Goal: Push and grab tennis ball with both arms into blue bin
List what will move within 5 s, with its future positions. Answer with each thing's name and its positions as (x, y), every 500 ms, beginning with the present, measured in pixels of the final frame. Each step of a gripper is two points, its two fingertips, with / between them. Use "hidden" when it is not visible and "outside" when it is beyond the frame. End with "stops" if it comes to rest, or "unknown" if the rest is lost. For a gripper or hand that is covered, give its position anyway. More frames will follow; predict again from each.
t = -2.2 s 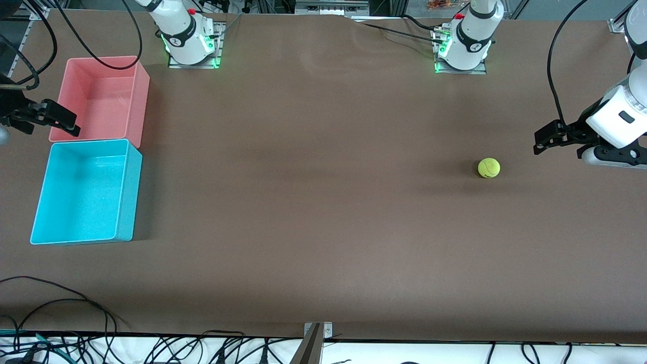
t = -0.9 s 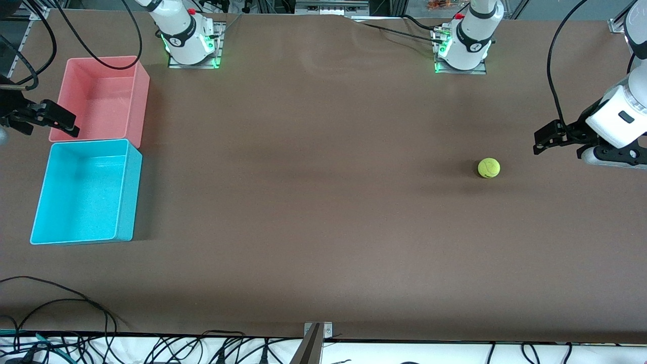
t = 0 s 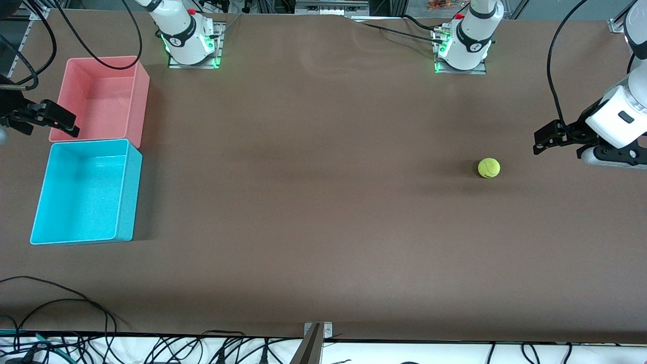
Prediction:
robot's left gripper: (536, 150)/(576, 154) (536, 150)/(576, 154) (536, 150)/(576, 154) (536, 150)/(576, 154) (536, 150)/(576, 154) (542, 151)/(582, 154) (547, 147)/(568, 147) (574, 139)/(574, 139) (578, 145)/(578, 144) (582, 146)/(583, 145) (591, 157)/(591, 156)

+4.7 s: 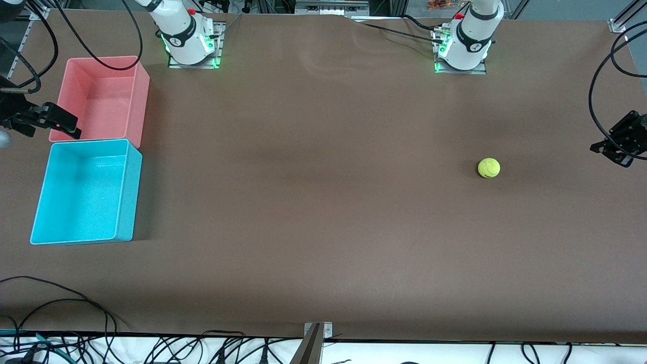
yellow tennis ball: (489, 168) (489, 168) (489, 168) (489, 168) (489, 168) (489, 168) (489, 168) (478, 168) (416, 165) (360, 164) (308, 165)
robot's left gripper: (593, 149)/(593, 149) (569, 164)/(569, 164) (545, 160)/(545, 160) (556, 162)/(556, 162) (539, 166)/(539, 166) (538, 168)/(538, 168) (534, 168)/(534, 168) (498, 171)/(498, 171) (435, 171)/(435, 170) (457, 170)/(457, 169) (476, 168)/(476, 168)

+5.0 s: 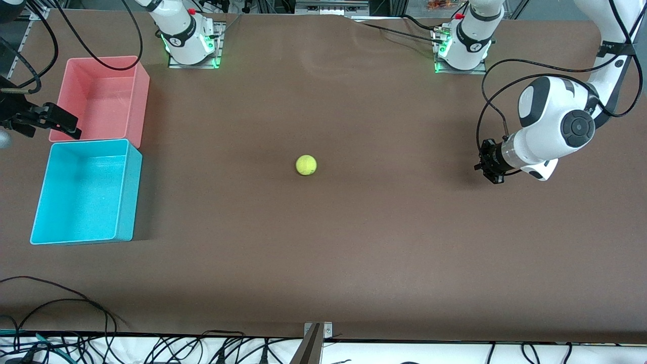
yellow tennis ball: (306, 165) (268, 169) (237, 176) (214, 182) (208, 187) (208, 189) (208, 195) stops
robot's left gripper: (476, 168)/(476, 168) (487, 169)/(487, 169) (492, 168)/(492, 168) (502, 172)/(502, 172) (518, 181)/(526, 165) (507, 183)/(528, 161) (500, 167)/(532, 154) (525, 155)/(564, 156) (540, 150)/(581, 157) (542, 147)/(584, 153) (539, 142)/(582, 150)
robot's right gripper: (35, 133)/(77, 135) (35, 133)/(77, 135) (35, 133)/(77, 135) (30, 136)/(72, 139) (25, 141)/(67, 144) (30, 140)/(72, 143) (31, 139)/(72, 142) (62, 153)/(99, 156) (105, 169)/(137, 170) (157, 183)/(187, 181) (188, 197)/(216, 192)

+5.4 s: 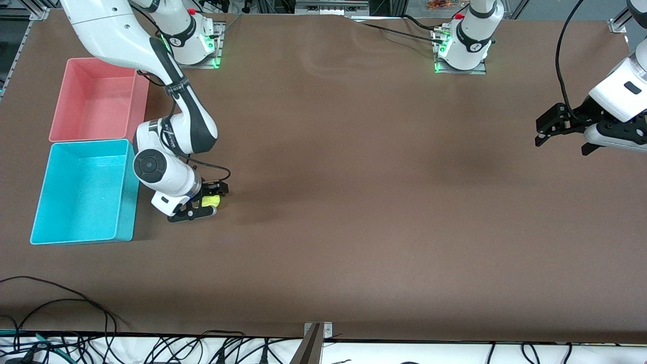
yellow tennis ball: (209, 199) (210, 201) (203, 202) (172, 201) (126, 187) (97, 167) (98, 161) (109, 166) (115, 169) stops
robot's right gripper: (194, 199)/(221, 194) (196, 200)/(221, 195) (197, 202)/(215, 199) (162, 200)/(183, 199) (110, 185)/(132, 186) (85, 163)/(107, 164) (87, 159)/(106, 159) (102, 164)/(120, 163) (91, 165)/(119, 164) (51, 162)/(83, 160) (34, 166)/(70, 166)

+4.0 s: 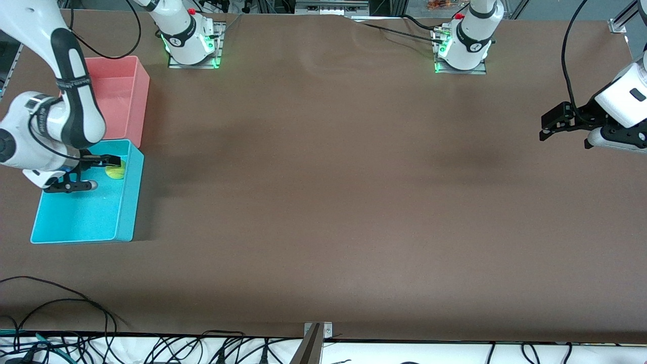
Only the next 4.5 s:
robot's right gripper: (90, 165)/(118, 164) (49, 162)/(82, 160) (34, 166)/(69, 166) (33, 155)/(71, 158) (54, 150)/(90, 155) (59, 137)/(95, 141) (46, 132)/(84, 135) (51, 131)/(88, 134) stops

